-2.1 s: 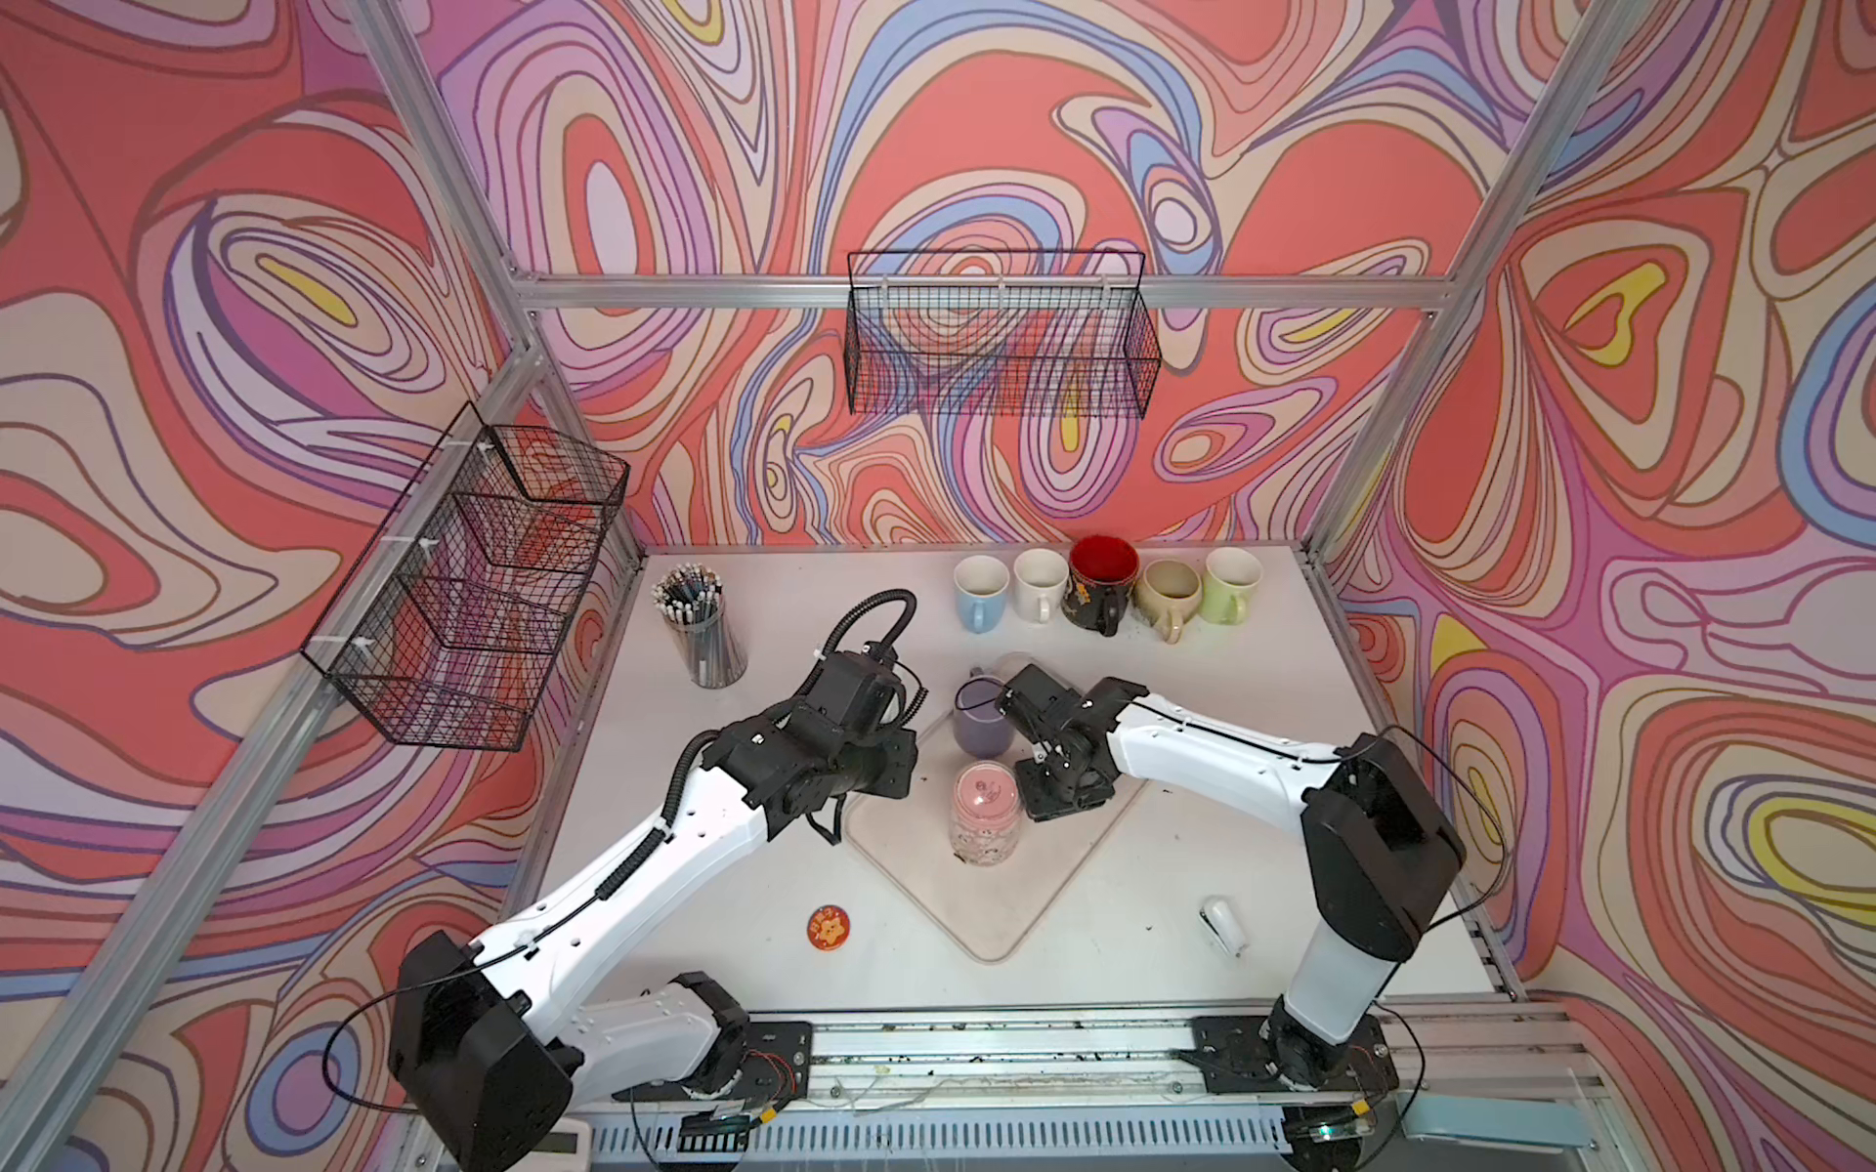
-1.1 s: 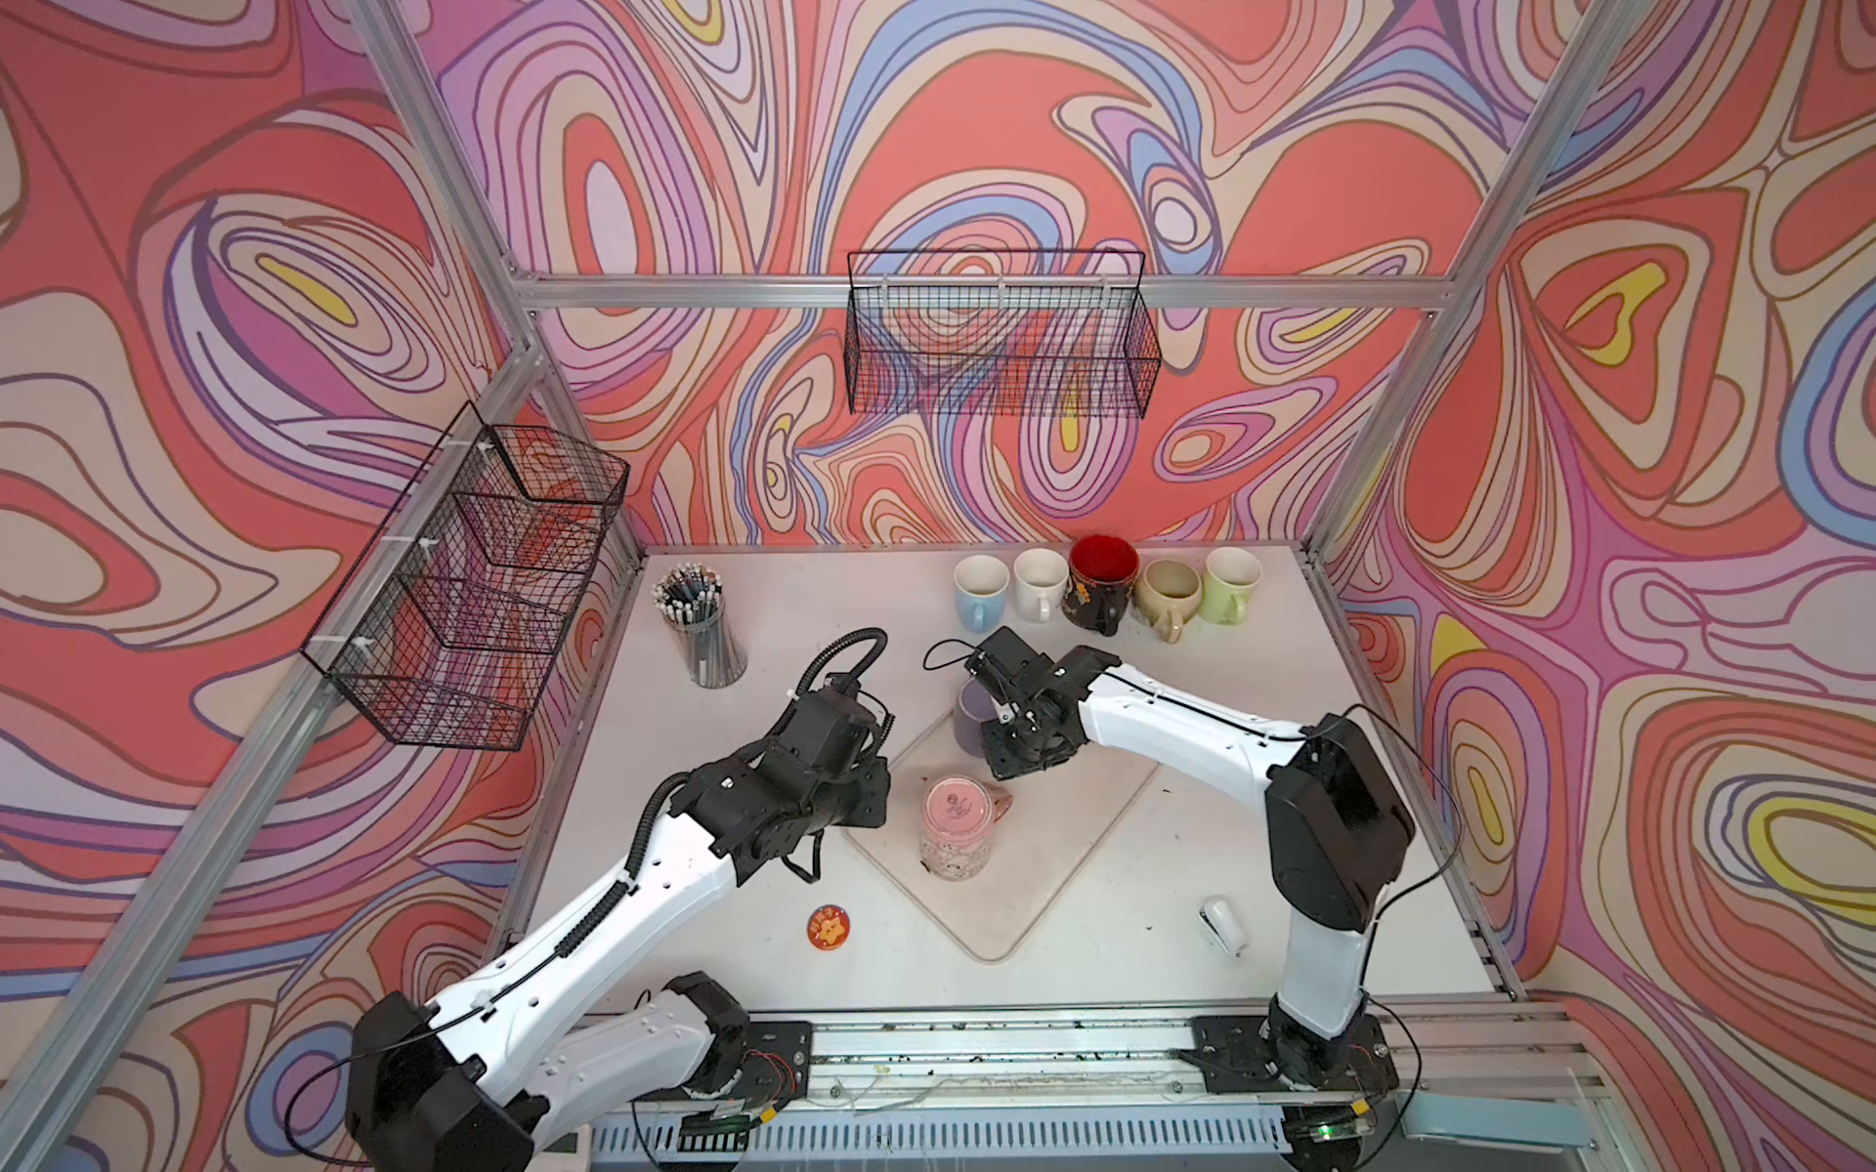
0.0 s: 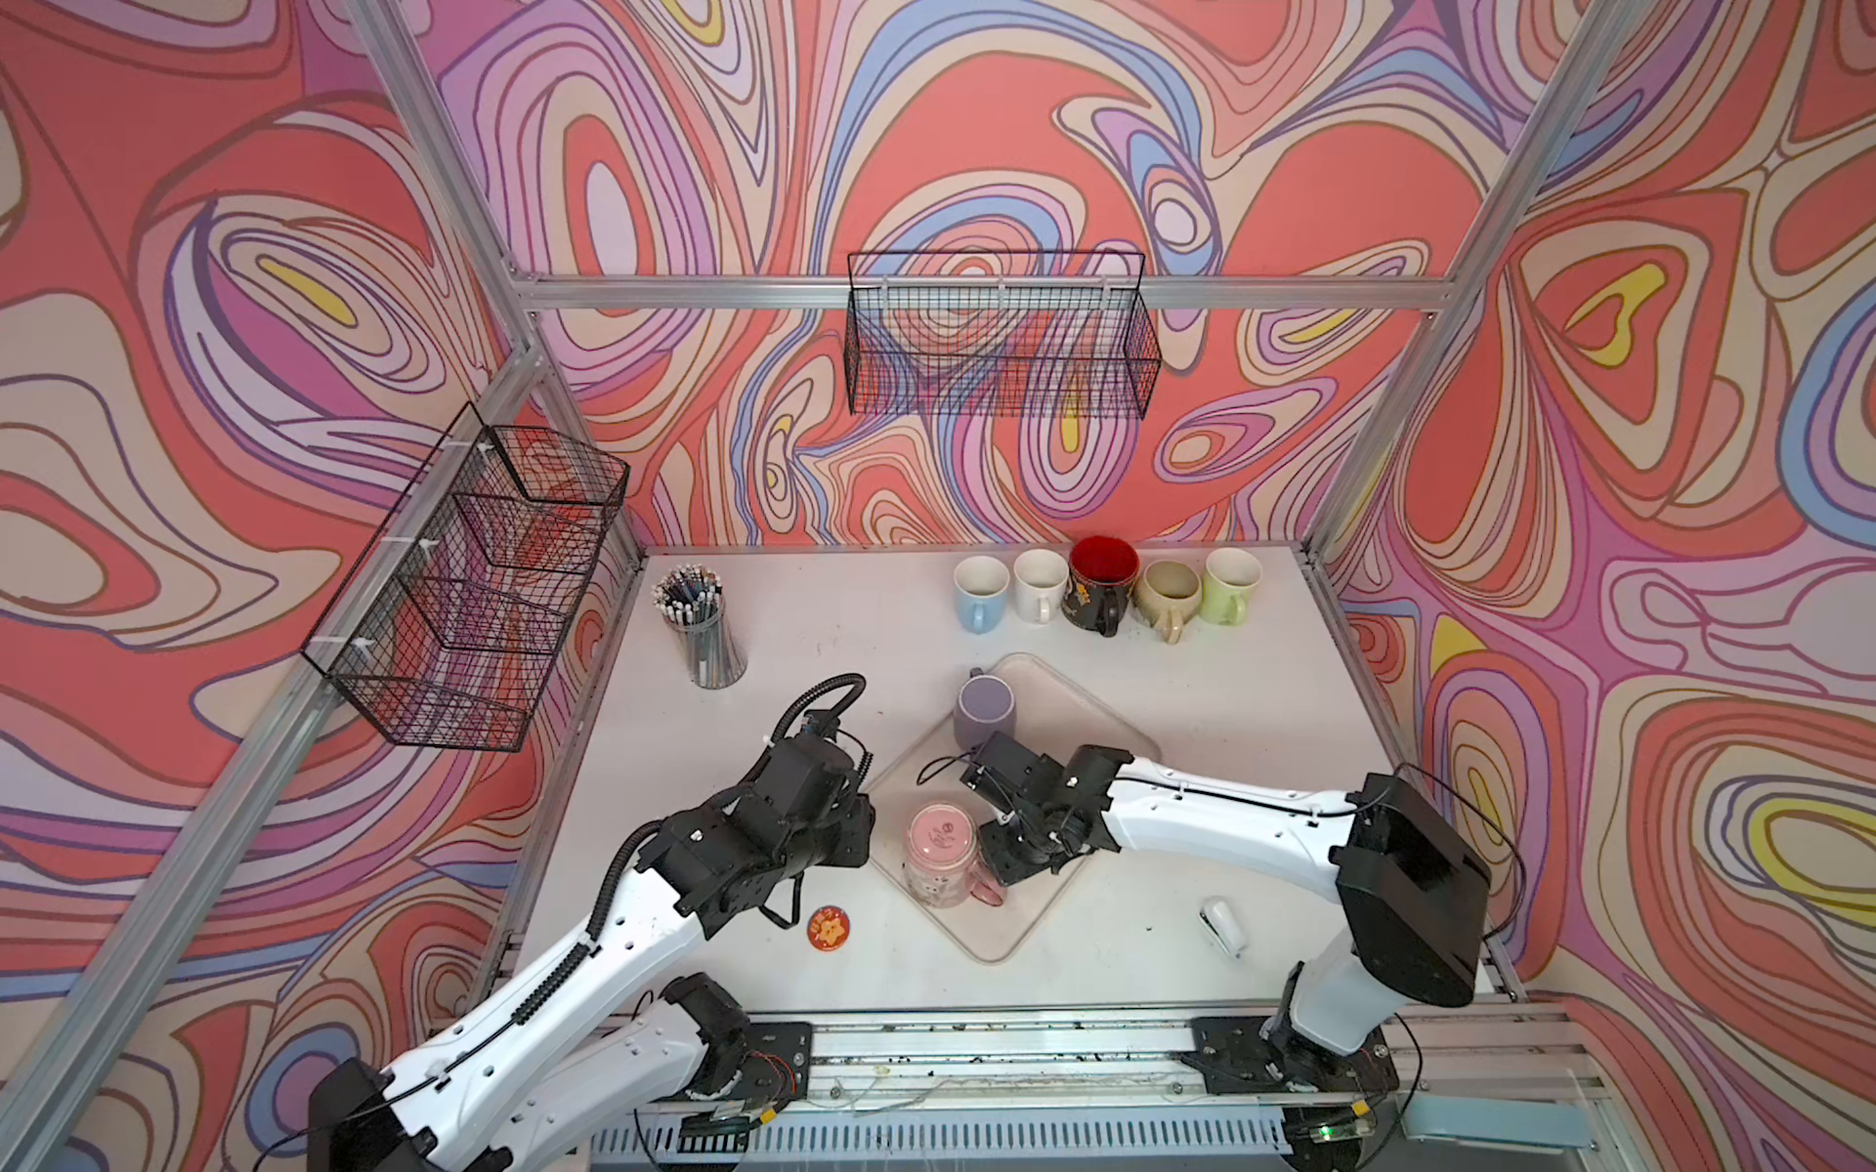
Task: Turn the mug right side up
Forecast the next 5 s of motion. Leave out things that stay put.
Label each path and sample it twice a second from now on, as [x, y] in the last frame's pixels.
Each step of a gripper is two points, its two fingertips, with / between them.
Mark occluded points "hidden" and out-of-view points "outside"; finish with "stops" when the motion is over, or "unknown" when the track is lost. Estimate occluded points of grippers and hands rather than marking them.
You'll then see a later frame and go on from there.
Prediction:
pink patterned mug: [941, 856] [940, 856] [938, 856] [932, 853] [929, 847] [977, 782] [1016, 710] [1025, 649] [1016, 601] [1008, 562] [1008, 561]
robot's left gripper: [837, 813]/[874, 815] [829, 788]/[869, 790] [812, 792]/[853, 794] [800, 796]/[842, 798] [802, 796]/[843, 799] [818, 790]/[858, 793] [884, 756]/[926, 760] [946, 692]/[983, 695] [977, 661]/[995, 656] [994, 631]/[1004, 621] [1000, 620]/[1005, 613]
robot's right gripper: [991, 864]/[1015, 853] [1003, 860]/[1034, 835] [970, 891]/[996, 860] [968, 883]/[979, 868] [967, 873]/[973, 865] [1005, 825]/[1012, 819] [1038, 748]/[1044, 746] [1039, 668]/[1043, 669] [1023, 615]/[1026, 617] [1014, 606]/[1015, 608] [1012, 606]/[1012, 608]

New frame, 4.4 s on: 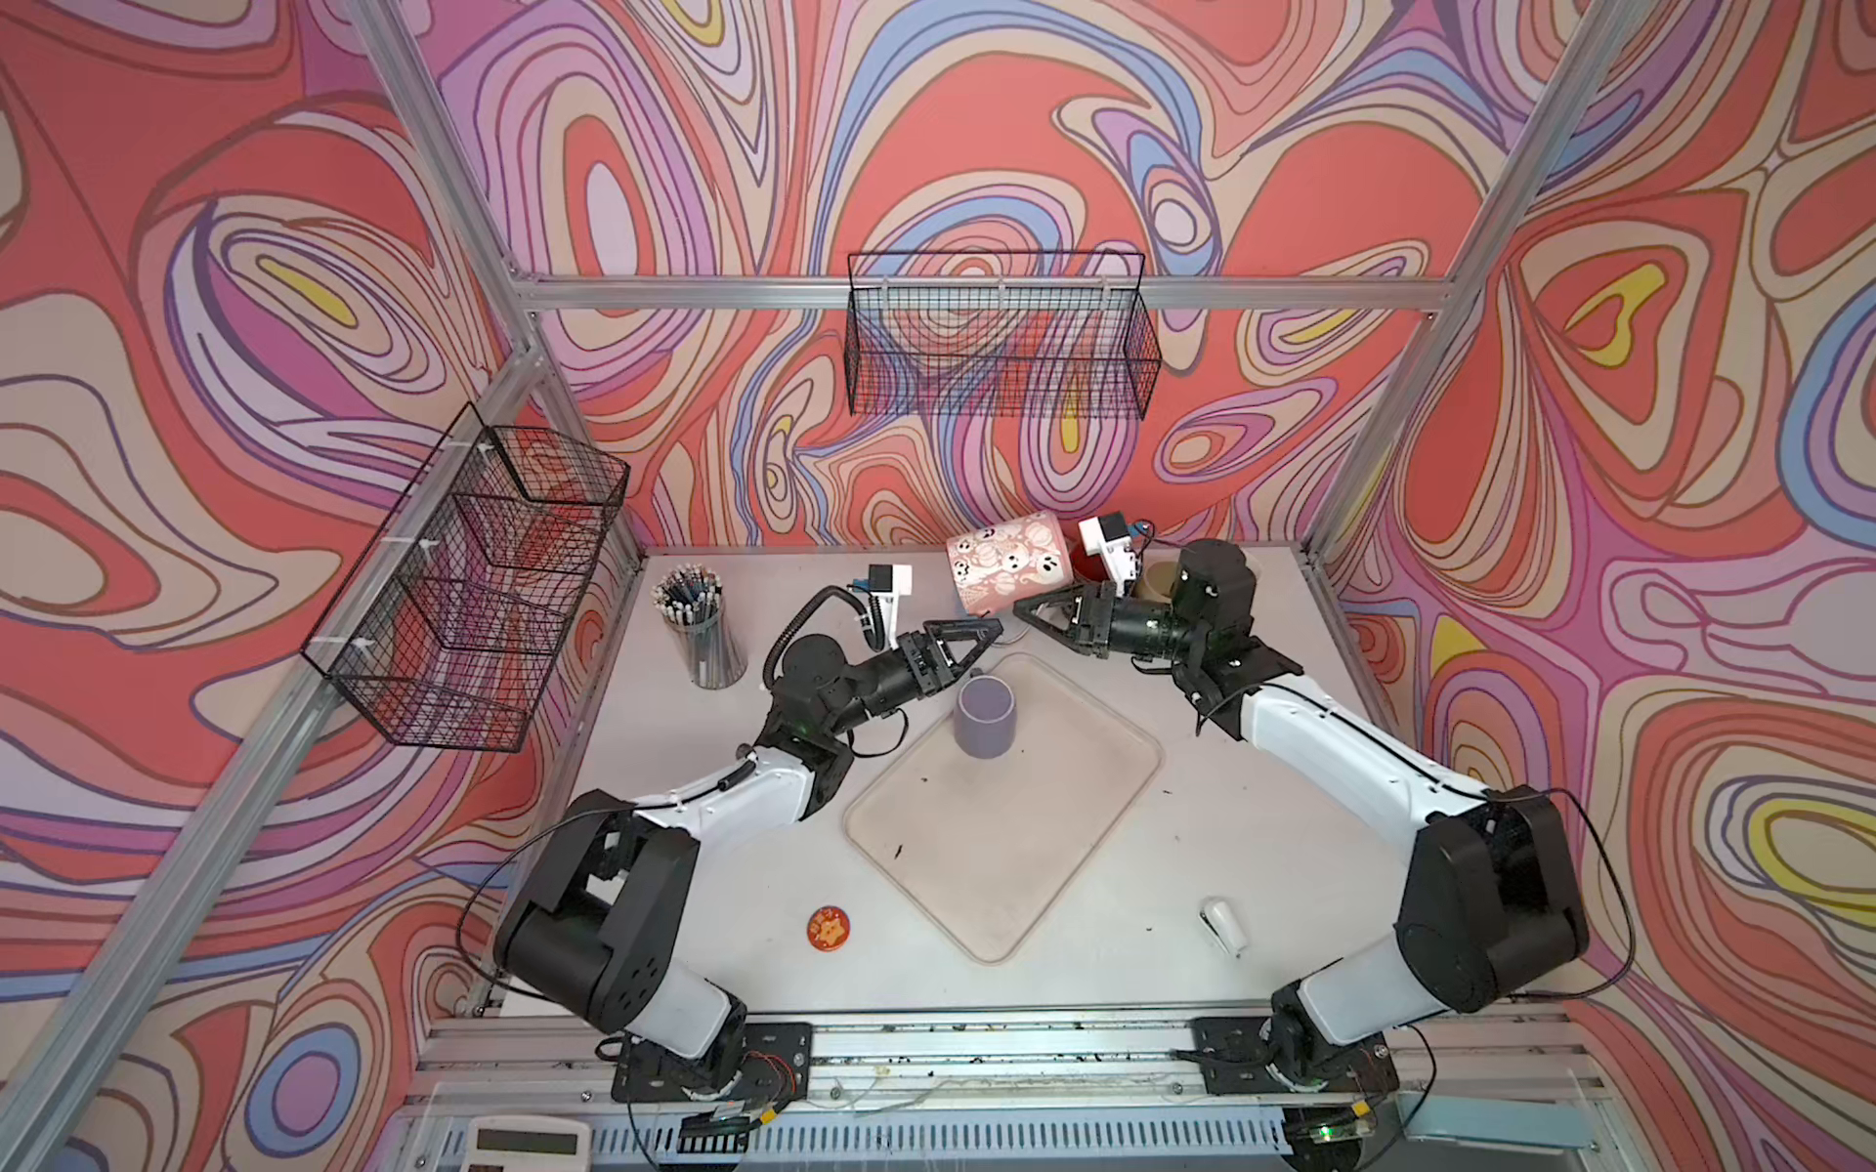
pink patterned mug: [1008, 563] [1008, 561] [1008, 560] [1011, 565] [965, 587] [915, 627] [885, 639] [877, 611] [897, 590] [909, 583] [912, 586]
robot's left gripper: [989, 637]/[1000, 628] [999, 621]/[1006, 612] [1004, 620]/[1005, 618] [1005, 623]/[1007, 620] [952, 631]/[957, 627] [904, 665]/[912, 660] [874, 685]/[885, 680] [867, 639]/[881, 637] [888, 610]/[901, 610] [901, 598]/[914, 599] [904, 605]/[916, 606]
robot's right gripper: [1015, 606]/[1017, 608] [1013, 607]/[1013, 609] [1012, 604]/[1012, 606] [1012, 606]/[1013, 611] [1021, 619]/[1027, 623] [1024, 630]/[1037, 635] [1024, 634]/[1038, 638] [1023, 640]/[1038, 643] [1019, 651]/[1035, 654] stops

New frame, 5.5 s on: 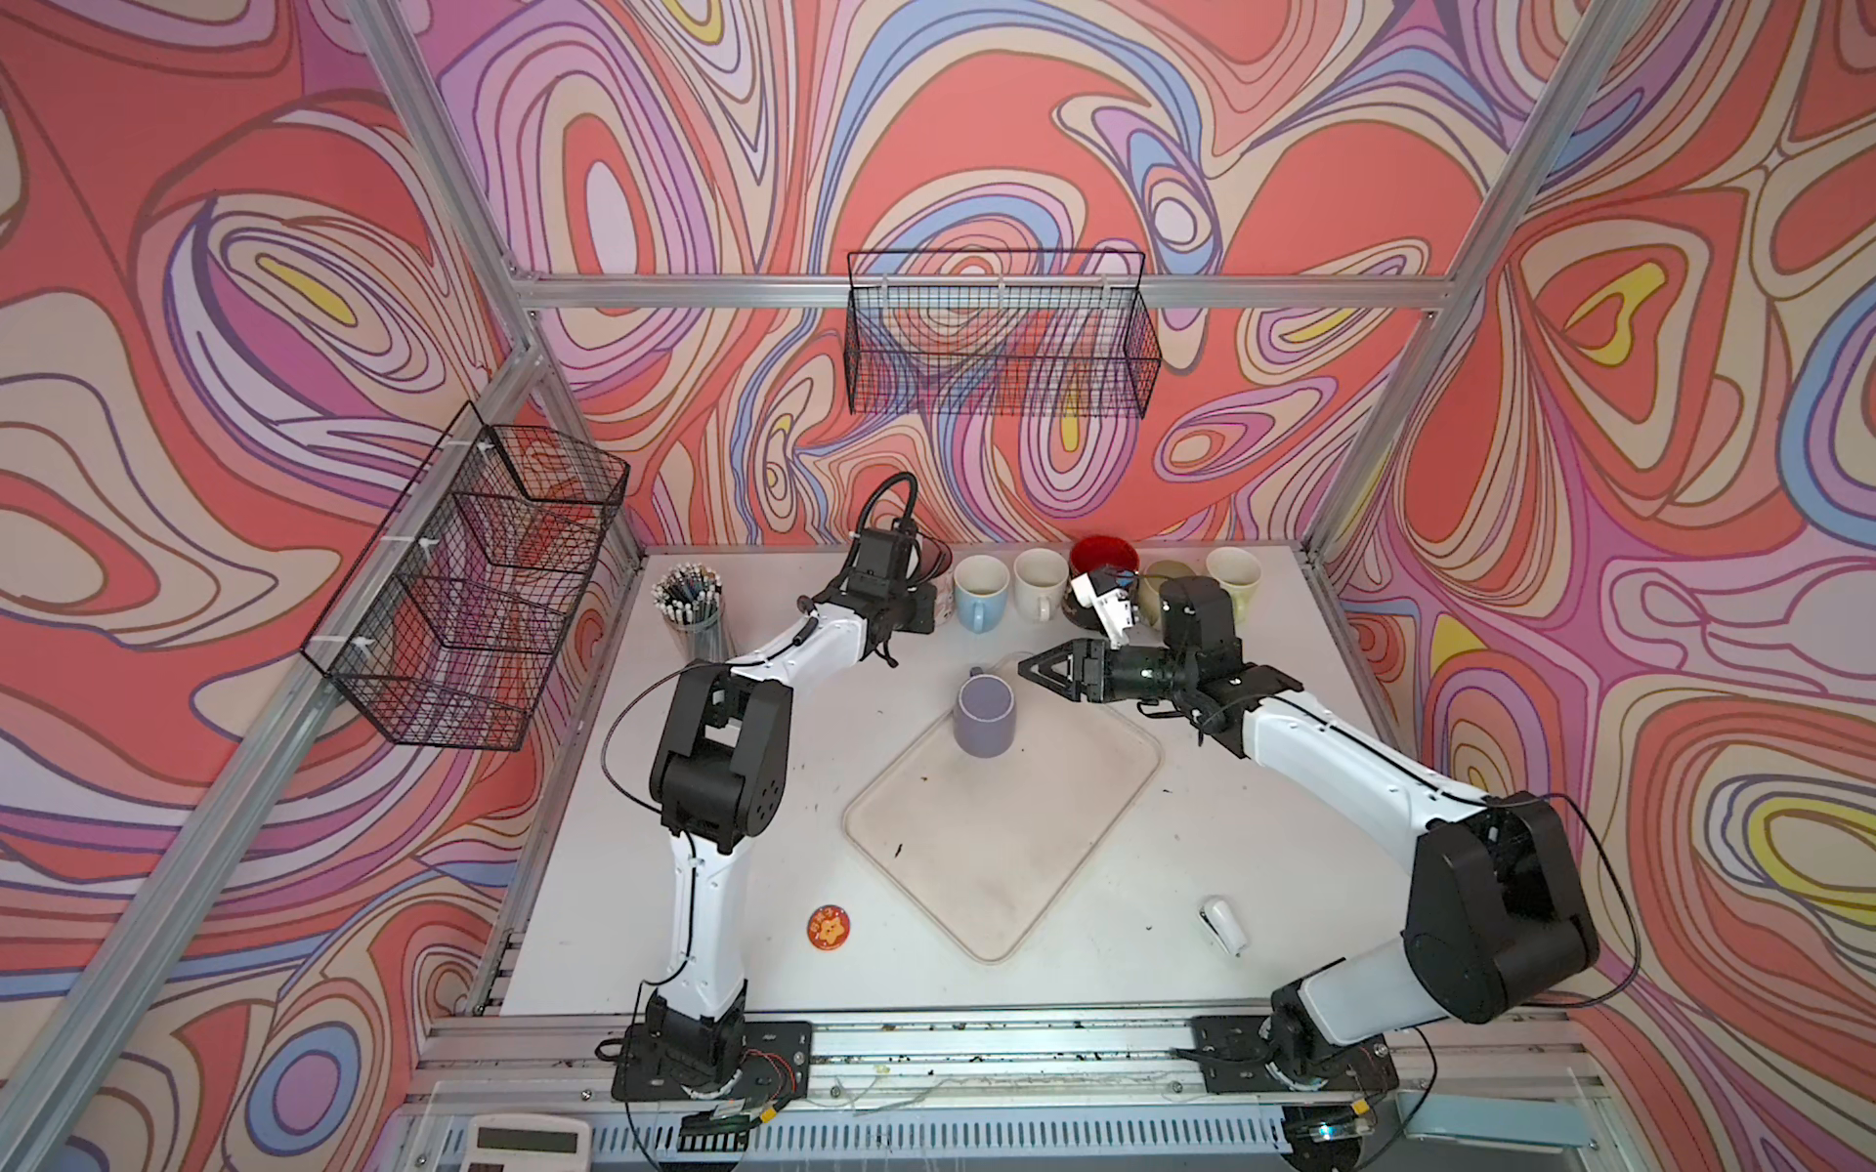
purple mug: [985, 715] [985, 715] [985, 715] [985, 715] [985, 715] [985, 715] [997, 709] [1015, 713] [1048, 735] [1070, 759] [1070, 759]
robot's left gripper: [915, 598]/[927, 600] [915, 606]/[926, 607] [918, 609]/[932, 611] [901, 597]/[933, 601] [890, 606]/[926, 607] [948, 678]/[950, 678] [976, 672]/[978, 672] [1000, 671]/[1002, 671] [1042, 689]/[1045, 689] [1057, 720]/[1058, 720] [1025, 739]/[1038, 743]
robot's right gripper: [1021, 668]/[1038, 668] [1021, 670]/[1039, 670] [1021, 671]/[1039, 671] [1036, 677]/[1061, 680] [1065, 688]/[1098, 693] [1095, 735]/[1129, 741] [1104, 762]/[1135, 770] [1108, 759]/[1138, 768] [1108, 716]/[1142, 731] [1109, 695]/[1145, 713] [1071, 685]/[1109, 697]

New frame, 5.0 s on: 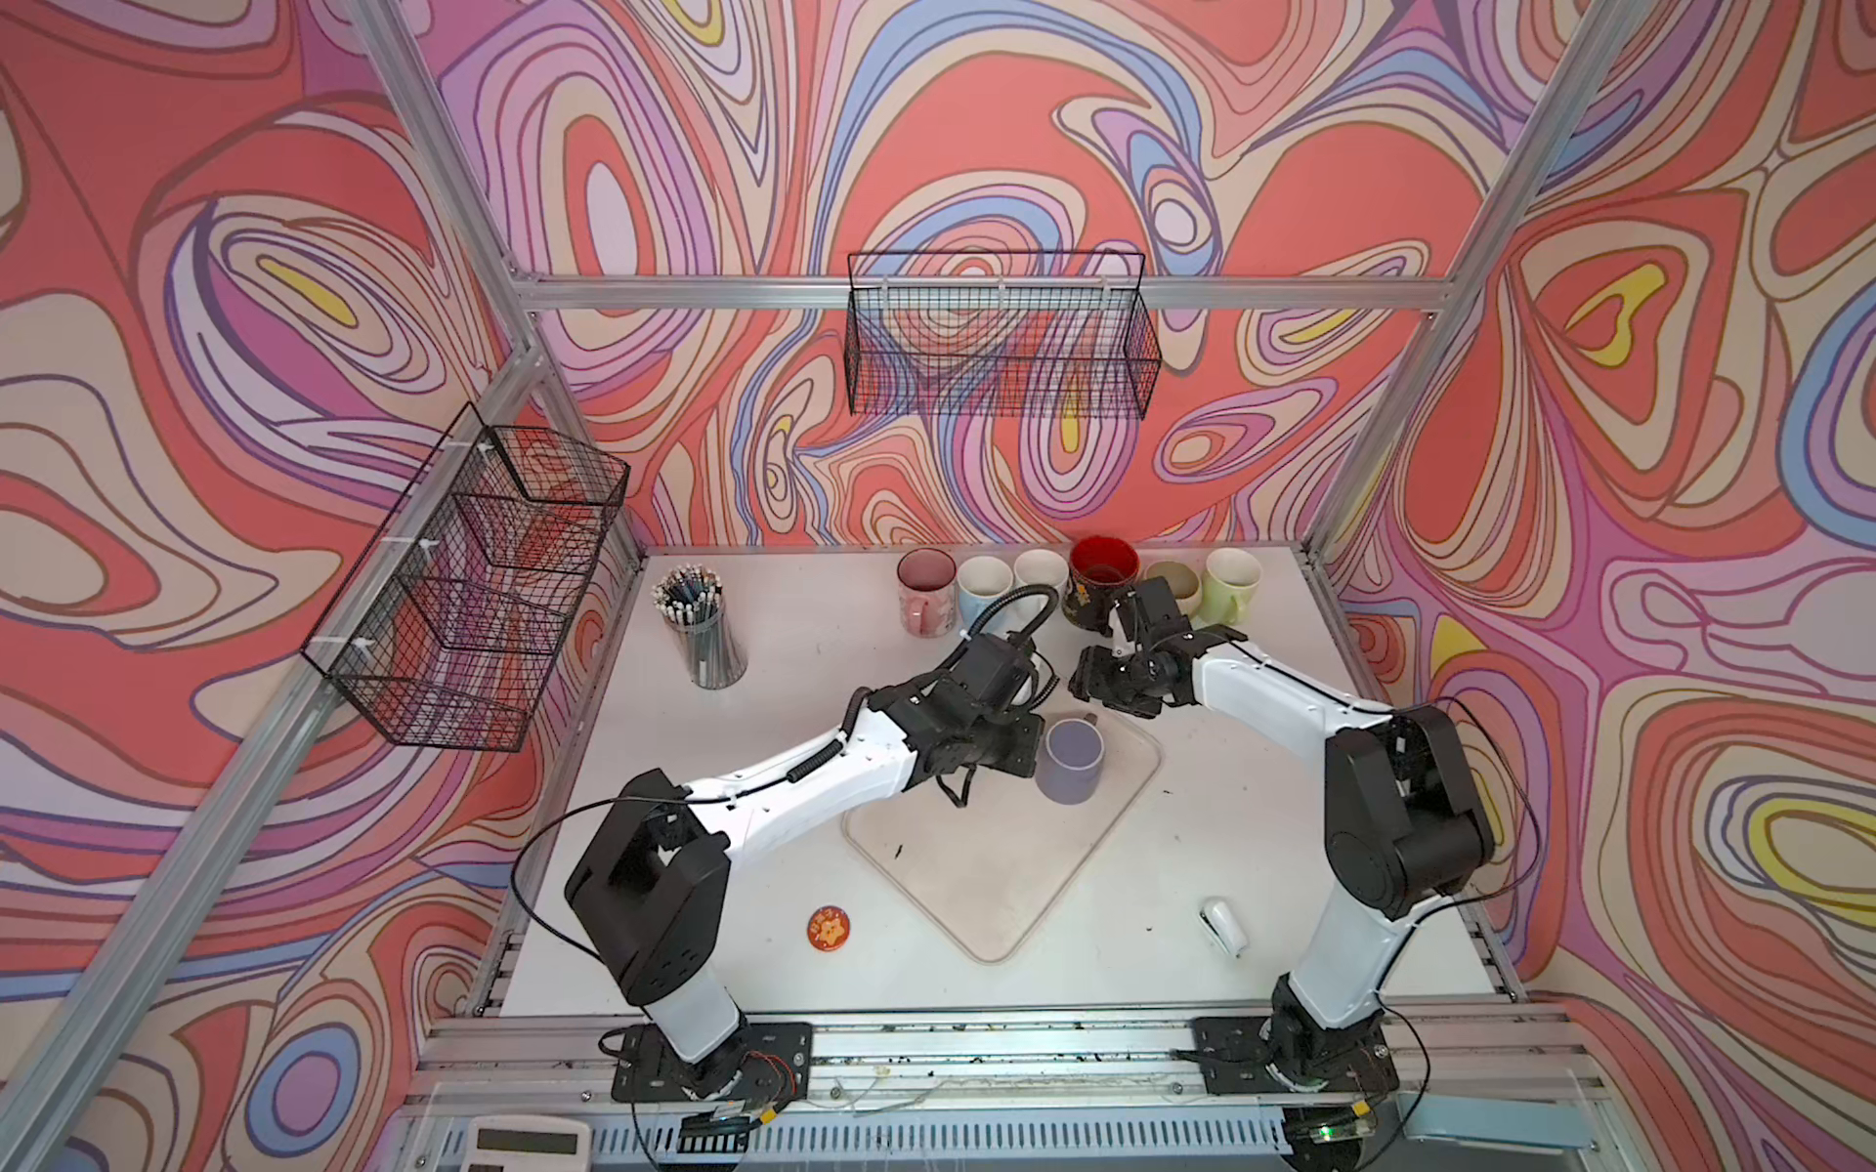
purple mug: [1070, 759] [1070, 768] [1072, 784] [1062, 803] [1034, 825] [1017, 838] [1016, 838] [1013, 837] [1009, 836] [1011, 817] [1011, 788]
robot's left gripper: [1025, 740]/[1038, 743] [997, 768]/[1012, 772] [986, 774]/[1000, 778] [975, 779]/[990, 783] [961, 769]/[977, 773] [906, 742]/[941, 748] [862, 739]/[915, 745] [857, 740]/[910, 745] [859, 744]/[911, 749] [862, 743]/[914, 748] [861, 755]/[939, 761]
robot's right gripper: [1071, 685]/[1109, 697] [1075, 716]/[1110, 722] [1103, 742]/[1136, 748] [1087, 773]/[1118, 775] [1069, 815]/[1099, 814] [1062, 840]/[1094, 834] [1050, 848]/[1083, 832] [1035, 864]/[1059, 845] [1036, 865]/[1051, 853] [1040, 853]/[1046, 849] [1037, 828]/[1044, 824]

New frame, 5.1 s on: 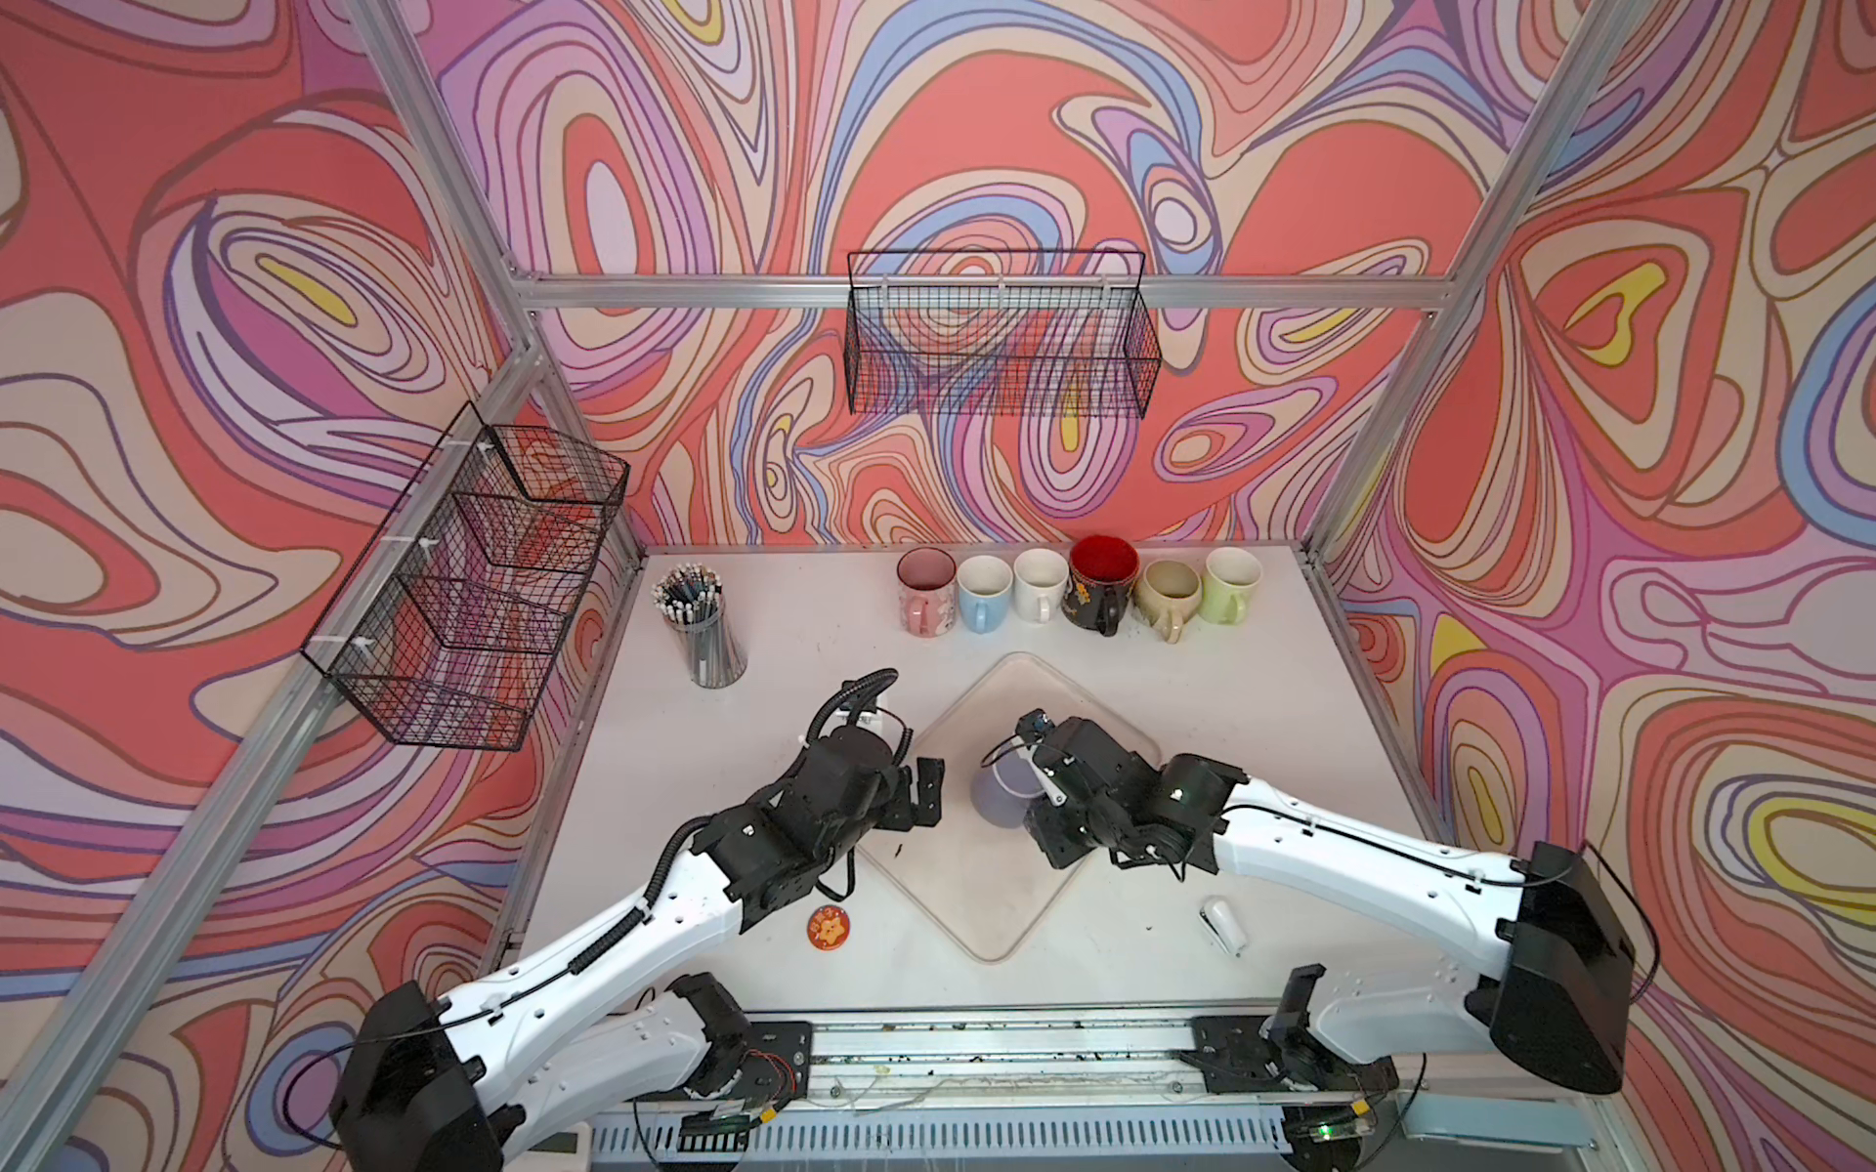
purple mug: [1011, 782] [1026, 731] [1015, 693] [997, 686] [987, 686] [982, 688] [987, 685] [992, 684] [992, 686] [971, 688] [921, 690]
robot's left gripper: [866, 759]/[942, 765] [891, 776]/[949, 783] [941, 779]/[977, 786] [959, 762]/[986, 775] [976, 750]/[997, 762] [983, 737]/[998, 748] [992, 734]/[1003, 742] [1001, 735]/[1008, 740] [1004, 739]/[1008, 741] [983, 741]/[988, 742] [931, 741]/[938, 741]
robot's right gripper: [1036, 819]/[1043, 815] [1050, 771]/[1055, 769] [1033, 730]/[1037, 729] [1015, 728]/[1018, 728] [1007, 726]/[1008, 725] [1005, 735]/[1006, 734] [1006, 734]/[1007, 732] [1006, 732]/[1007, 730] [1007, 736]/[1008, 734] [1001, 761]/[1010, 754] [1018, 754]/[1040, 749]

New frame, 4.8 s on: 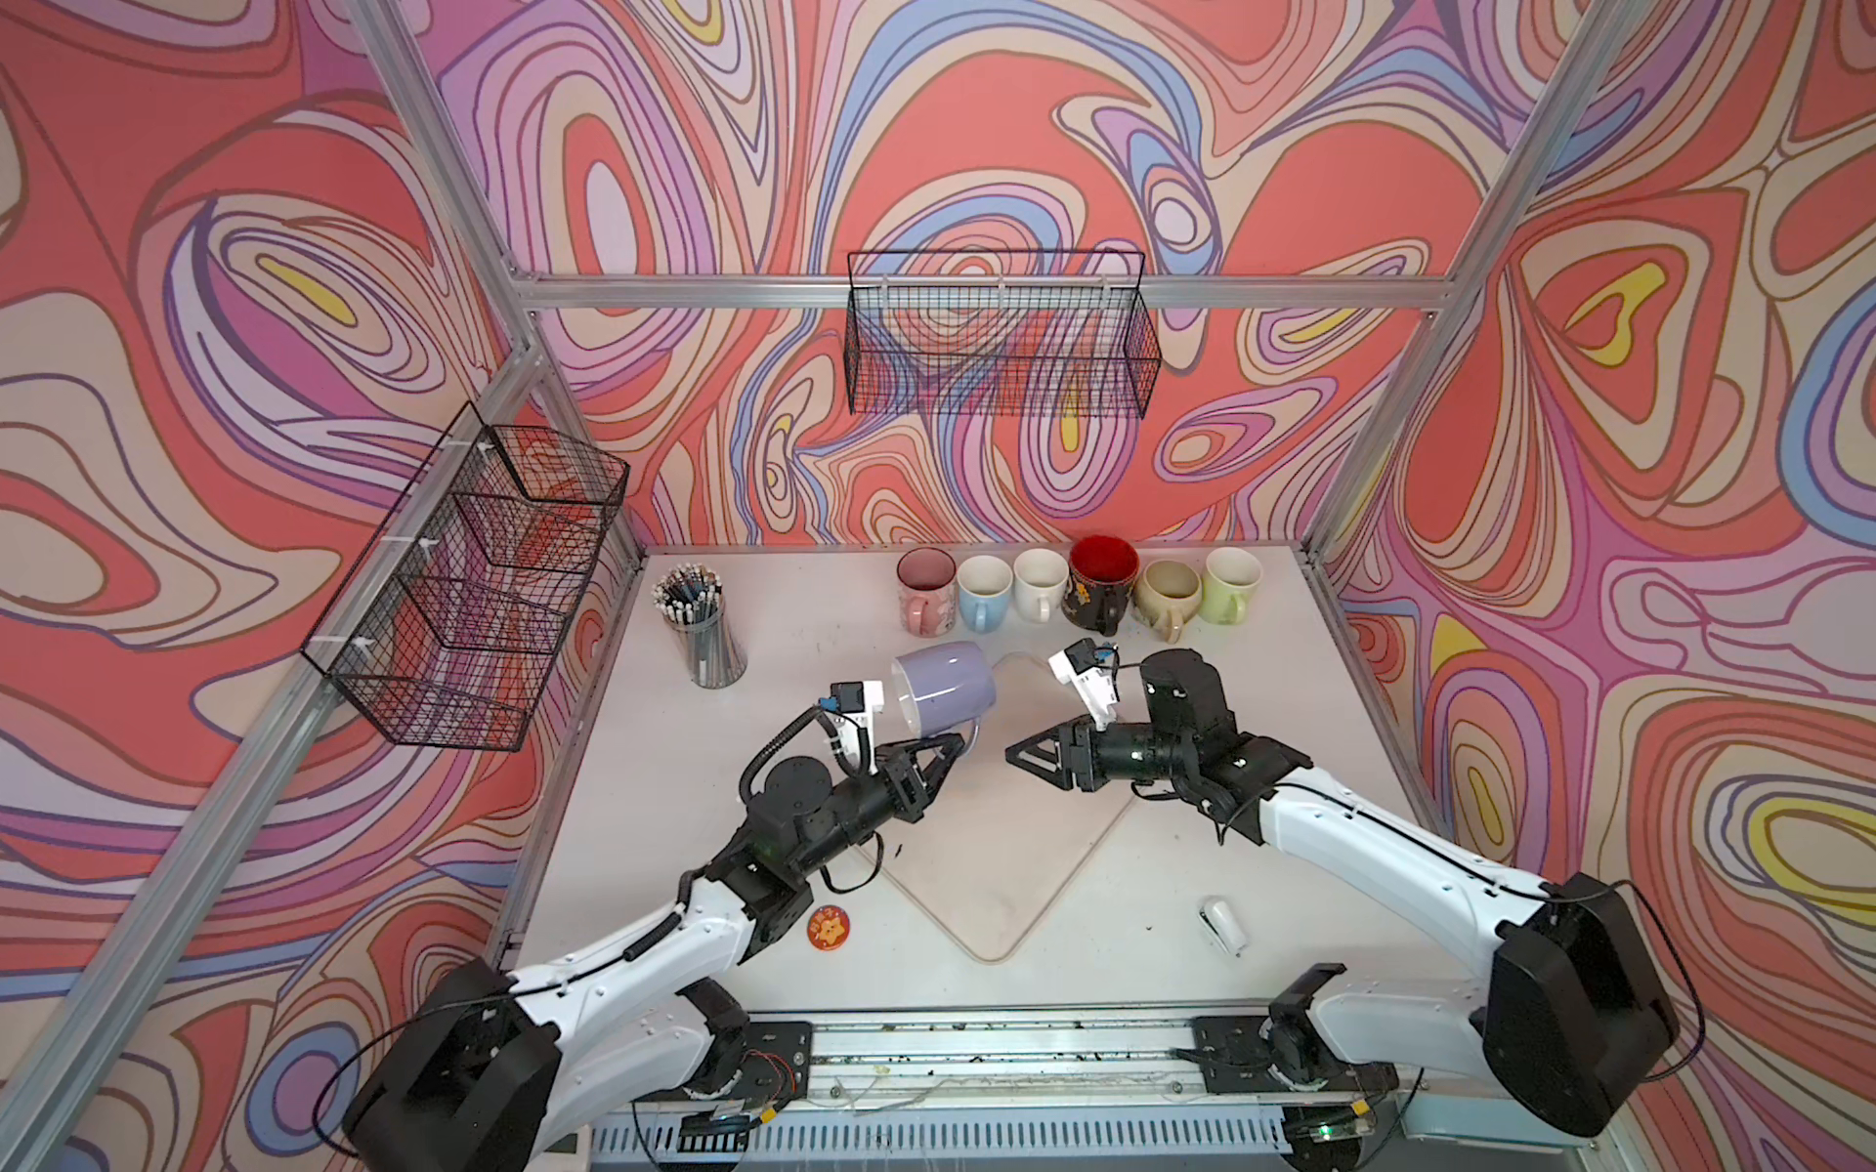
purple mug: [941, 691] [891, 689] [876, 664] [854, 621] [847, 605] [847, 598] [852, 595] stops
robot's left gripper: [954, 739]/[960, 740] [896, 740]/[906, 740] [865, 694]/[877, 696] [828, 674]/[840, 675] [833, 649]/[844, 650] [835, 630]/[846, 630] [844, 622]/[855, 622] [850, 631]/[860, 632] stops
robot's right gripper: [1007, 754]/[1023, 748] [1036, 752]/[1070, 744] [1055, 739]/[1095, 731] [1039, 732]/[1084, 727] [1027, 718]/[1084, 715] [1028, 718]/[1087, 716] [1027, 724]/[1088, 721] stops

